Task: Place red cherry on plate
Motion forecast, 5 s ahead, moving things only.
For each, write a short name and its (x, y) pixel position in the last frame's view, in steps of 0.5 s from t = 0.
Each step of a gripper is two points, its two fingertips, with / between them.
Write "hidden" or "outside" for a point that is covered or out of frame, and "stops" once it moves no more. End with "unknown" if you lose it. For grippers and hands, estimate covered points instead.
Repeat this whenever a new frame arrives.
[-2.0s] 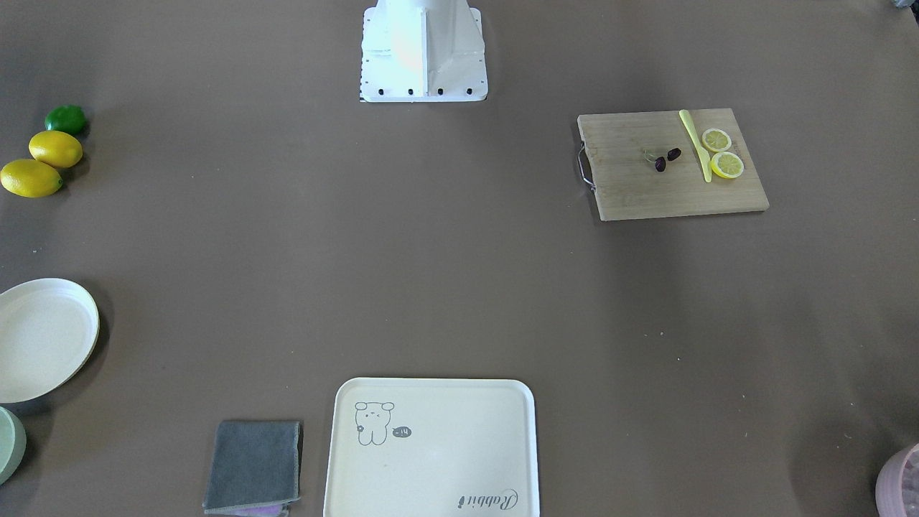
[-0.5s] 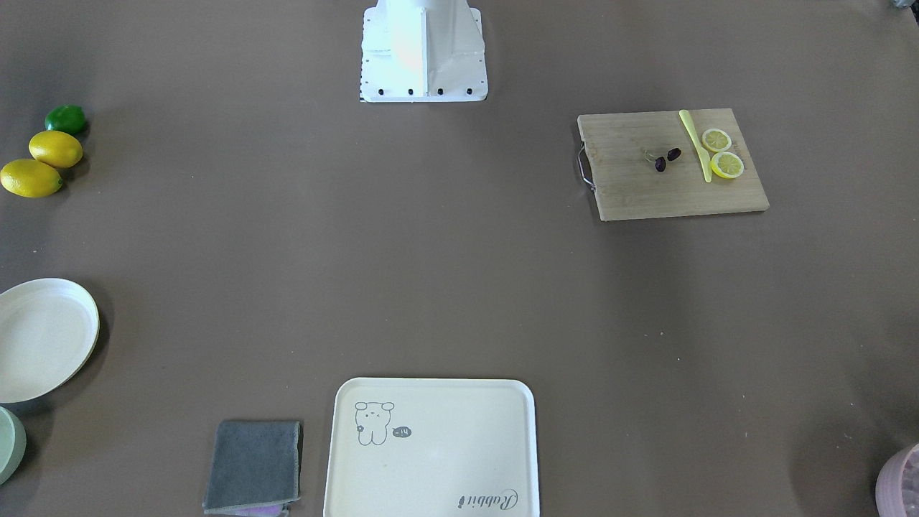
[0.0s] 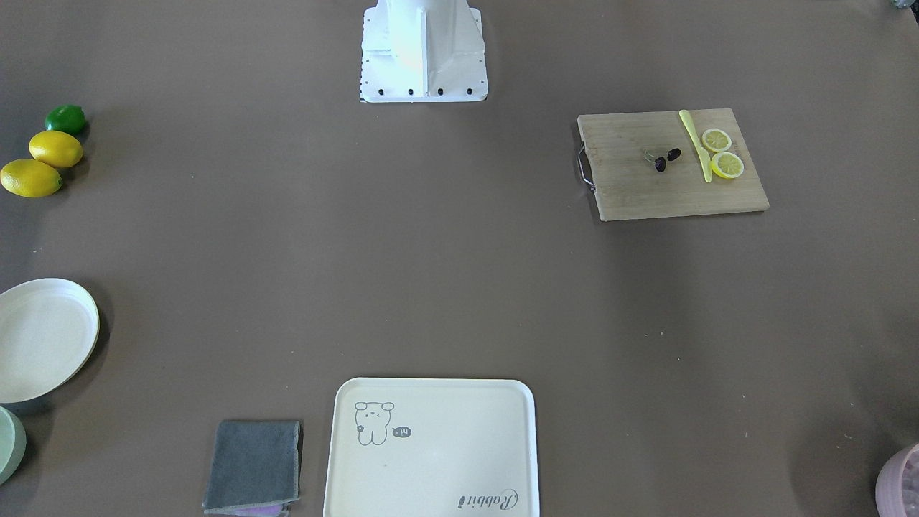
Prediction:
round cream plate: (32, 340) (32, 340) (33, 338) (38, 332) (56, 327) (138, 326) (241, 312) (382, 266) (415, 243) (425, 242) (418, 253)
robot's right gripper: outside outside outside (2, 318)/outside outside (17, 318)/(15, 318) (196, 299)/(194, 299) (333, 242)/(331, 242) (378, 211)/(376, 211) (368, 225)/(366, 225) (373, 232)/(347, 230)

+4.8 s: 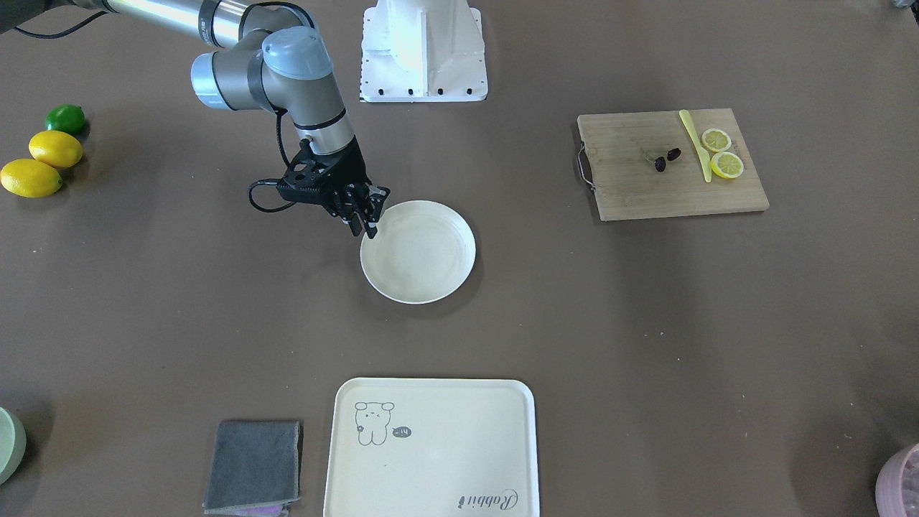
pair of dark red cherries: (665, 159) (665, 159) (665, 159) (665, 159) (665, 159) (665, 159) (665, 159) (663, 159) (649, 160) (635, 161) (590, 172)
robot's left gripper: outside outside outside/(877, 122) (816, 148)/(770, 137) (739, 162)/(694, 157) (694, 167)/(662, 164) (678, 171)/(650, 168) (672, 168)/(649, 166) (663, 167)/(656, 167) (655, 166)/(647, 165) (602, 175)/(597, 174)
robot's right gripper: (365, 231)/(359, 231) (362, 238)/(317, 235) (207, 269)/(151, 271) outside outside outside outside outside outside outside outside

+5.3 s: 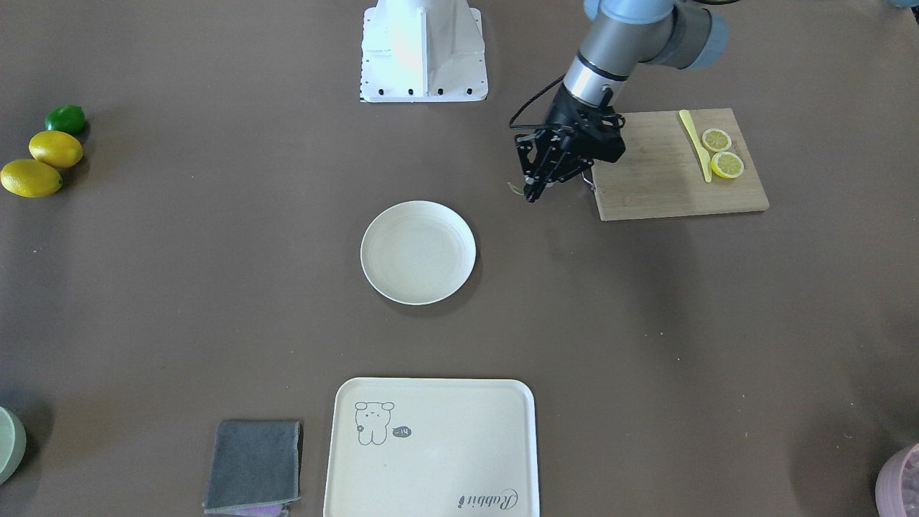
pair of dark red cherries: (533, 190) (468, 224) (438, 263) (432, 270) stops
robot's left gripper: (538, 196)/(533, 194) (457, 228)/(451, 228) (439, 244)/(412, 244) (523, 230)/(467, 228) (708, 215)/(640, 214) (910, 174)/(837, 181) outside outside outside outside outside

